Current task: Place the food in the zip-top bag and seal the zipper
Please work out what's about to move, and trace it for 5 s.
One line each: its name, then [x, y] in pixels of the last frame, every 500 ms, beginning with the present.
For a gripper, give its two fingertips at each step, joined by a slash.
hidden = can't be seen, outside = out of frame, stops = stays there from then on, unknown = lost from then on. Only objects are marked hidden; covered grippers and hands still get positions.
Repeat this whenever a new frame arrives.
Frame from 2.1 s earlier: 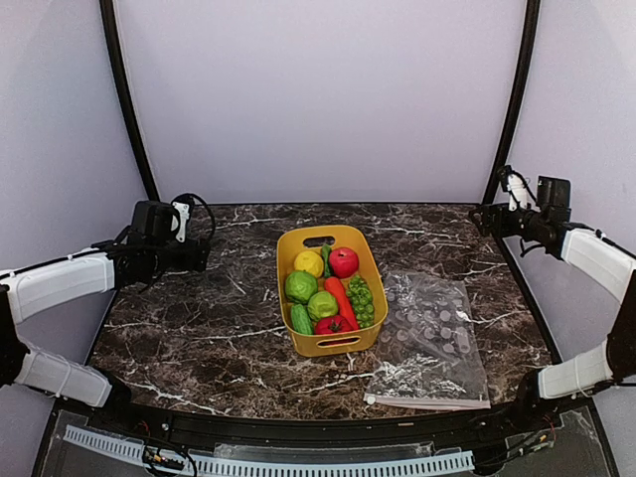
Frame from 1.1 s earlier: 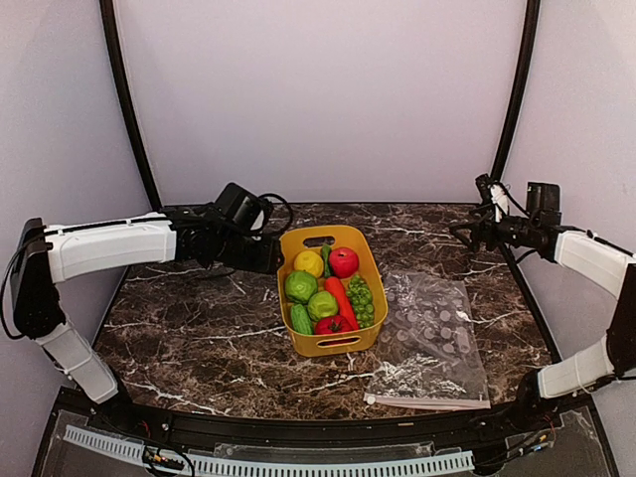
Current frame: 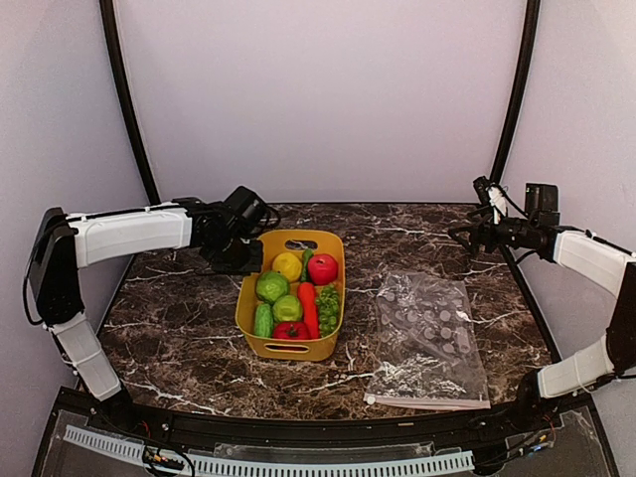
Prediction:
yellow plastic produce basket: [293, 295] [226, 276] stops
clear zip-top bag: [426, 341] [426, 341] [426, 341] [426, 341] [424, 338] [419, 332] [414, 325] [413, 321] [413, 316] [411, 297] [403, 239]
light green pear: [287, 309] [224, 290] stops
round green cabbage: [272, 287] [209, 271] stops
red tomato: [290, 334] [226, 312] stops
robot's left gripper: [247, 267]/[248, 267] [187, 255]/[188, 255] [183, 225]/[204, 228] [252, 222]/[271, 232] [251, 222]/[270, 231] [247, 220]/[266, 226] [242, 216]/[261, 222] [232, 213]/[253, 220] [229, 212]/[250, 219] [229, 212]/[250, 219] [246, 220]/[268, 220]
robot's right gripper: [450, 233]/[467, 217] [449, 233]/[467, 217] [449, 237]/[464, 221] [417, 328]/[414, 303] [413, 354]/[411, 338] [391, 294]/[392, 287] [389, 316]/[388, 295] [405, 378]/[399, 350] [410, 372]/[407, 347] [411, 337]/[411, 337] [397, 241]/[397, 241]

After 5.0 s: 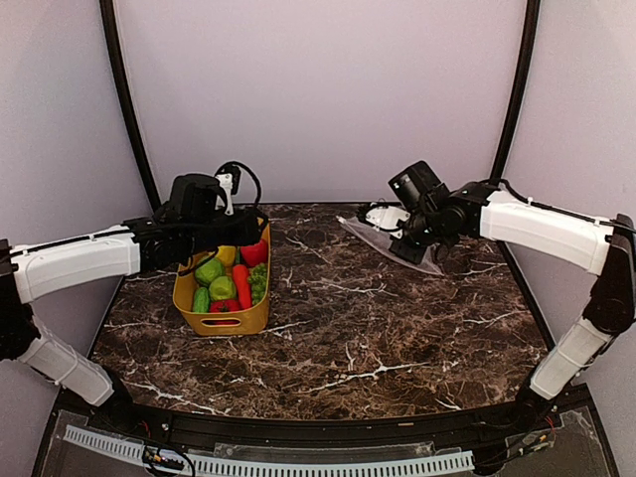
clear zip-top bag: [402, 238] [373, 230] [371, 232] [369, 233] [369, 229] [375, 215] [393, 186] [411, 188] [398, 234] stops
robot's left gripper: [246, 220]/[268, 220] [319, 235]/[343, 228] [336, 234]/[350, 224] [343, 232]/[344, 231] [347, 225]/[348, 225] [350, 230]/[357, 225] [327, 216]/[352, 213] [223, 234]/[258, 236] [207, 271]/[242, 278] [205, 280]/[238, 286] [213, 283]/[239, 288]
robot's right gripper: [397, 241]/[397, 241] [370, 225]/[370, 225] [365, 228]/[365, 228] [365, 225]/[369, 220] [363, 231]/[372, 222] [389, 193]/[389, 193] [422, 173]/[423, 173] [414, 193]/[414, 192] [398, 239]/[398, 239] stops

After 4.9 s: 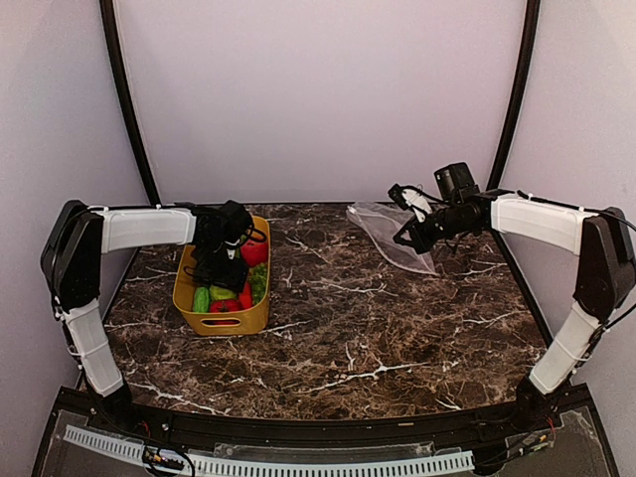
clear zip-top bag: [396, 235] [396, 235] [394, 232] [384, 220] [377, 216] [372, 217] [393, 224] [409, 216] [393, 214] [372, 212] [372, 211]
light green pear: [223, 289] [219, 284] [241, 262] [288, 230] [334, 207] [353, 198] [353, 205] [370, 216] [373, 223] [364, 219] [374, 221]
robot's left gripper: [211, 283]/[239, 289] [210, 281]/[232, 287] [223, 252]/[246, 256] [272, 226]/[293, 232] [324, 205]/[340, 204] [338, 201]/[355, 196] [339, 209]/[358, 203] [356, 221]/[374, 218] [361, 226]/[379, 224] [352, 221]/[369, 219] [361, 224]/[377, 215]
robot's right gripper: [395, 239]/[396, 239] [395, 239]/[396, 239] [395, 239]/[395, 239] [387, 221]/[387, 221] [373, 217]/[373, 217] [369, 214]/[369, 214] [368, 204]/[368, 204] [375, 196]/[375, 196] [378, 194]/[378, 194] [380, 202]/[380, 202] [381, 201]/[381, 201]

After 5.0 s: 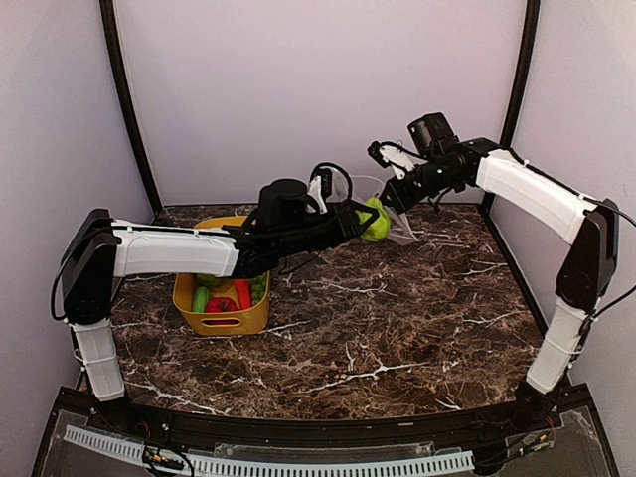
clear zip-top bag: [372, 211] [380, 217] [392, 222] [402, 226] [401, 225] [397, 222] [388, 218] [387, 225] [388, 211] [386, 197] [380, 207]
light green pear: [374, 221] [370, 226] [366, 225] [369, 219] [379, 232] [400, 231] [400, 230] [395, 234] [389, 230] [386, 229] [383, 235]
robot's left gripper: [361, 224]/[377, 215] [360, 230]/[376, 218] [352, 228]/[366, 212] [362, 221]/[376, 206] [355, 231]/[379, 209] [362, 204]/[389, 187] [350, 236]/[369, 227] [358, 230]/[372, 223] [297, 248]/[331, 241] [235, 203]/[275, 204] [197, 248]/[226, 254]
robot's right gripper: [381, 201]/[381, 201] [380, 211]/[380, 211] [377, 208]/[377, 208] [374, 212]/[374, 211] [379, 208]/[379, 208] [401, 199]/[401, 199] [392, 200]/[392, 200] [384, 214]/[384, 214] [402, 182]/[403, 182] [395, 186]/[395, 186] [388, 198]/[388, 198]

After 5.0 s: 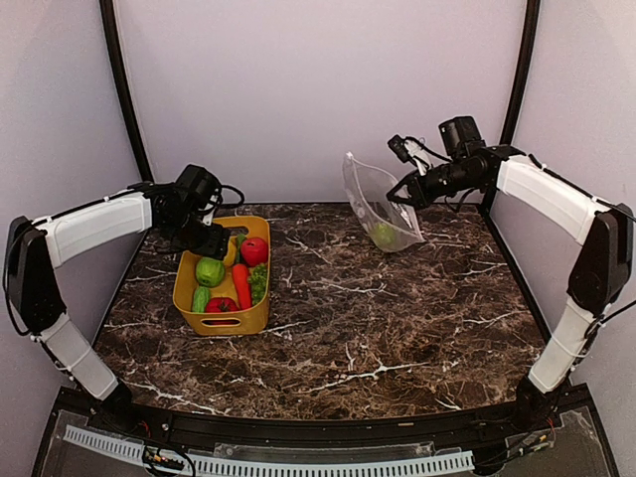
clear zip-top bag: [381, 206] [378, 221] [375, 224] [373, 225] [372, 225] [370, 226] [368, 210] [367, 214] [366, 213] [366, 218] [367, 223]
light green pear: [384, 235] [381, 235] [380, 236] [379, 236] [379, 236] [378, 241] [381, 241] [380, 244] [380, 244] [386, 248] [392, 252]
round green cabbage: [210, 271] [210, 271] [210, 271] [210, 269] [208, 257] [258, 217] [338, 206] [363, 201] [355, 206] [353, 212] [371, 249]
robot's left gripper: [197, 246]/[227, 252] [198, 259]/[228, 270] [195, 261]/[223, 274] [200, 264]/[226, 275] [198, 259]/[225, 269] [257, 211]/[283, 221] [331, 202]/[351, 212] [350, 195]/[370, 196] [333, 202]/[359, 201] [335, 209]/[362, 208] [331, 205]/[367, 204]
robot's right gripper: [389, 197]/[389, 197] [385, 218]/[385, 218] [380, 220]/[380, 220] [377, 222]/[377, 222] [377, 223]/[377, 223] [374, 228]/[374, 228] [369, 202]/[369, 201] [365, 208]/[365, 207] [371, 202]/[372, 202] [363, 202]/[364, 202] [364, 200]/[364, 200]

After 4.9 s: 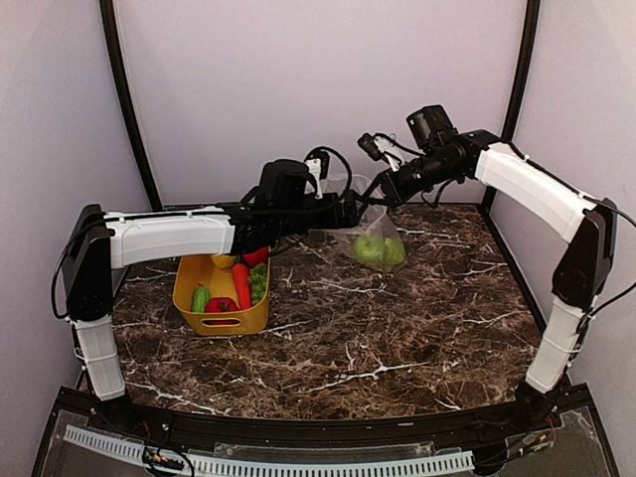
clear zip-top bag: [367, 224] [368, 221] [378, 211] [400, 184] [385, 207] [375, 224] [374, 229] [374, 232] [373, 230] [370, 228] [363, 229]
light green pear: [392, 252] [394, 247] [394, 245] [414, 222] [403, 237] [395, 246] stops
round green cabbage: [369, 248] [385, 251] [388, 248] [403, 221] [395, 240] [389, 254] [387, 257] [386, 258] [386, 258] [383, 256] [380, 256]
red tomato: [221, 310] [221, 310] [221, 310] [221, 310] [221, 310] [220, 310] [220, 311] [220, 311] [223, 284] [240, 242] [279, 191]
robot's left gripper: [331, 205]/[366, 203] [332, 203]/[364, 204] [282, 209]/[320, 223] [229, 252]/[265, 268] [207, 280]/[244, 295] [204, 293]/[239, 308] [206, 303]/[241, 317] [208, 305]/[237, 317] [210, 280]/[239, 292] [222, 222]/[251, 234] [267, 173]/[290, 177]
robot's right gripper: [364, 200]/[364, 200] [367, 201]/[367, 201] [385, 192]/[385, 192] [405, 163]/[405, 163] [382, 204]/[382, 204] [376, 211]/[376, 211] [376, 216]/[377, 216] [377, 218]/[377, 218] [377, 218]/[377, 218] [370, 208]/[370, 207] [353, 209]/[354, 209]

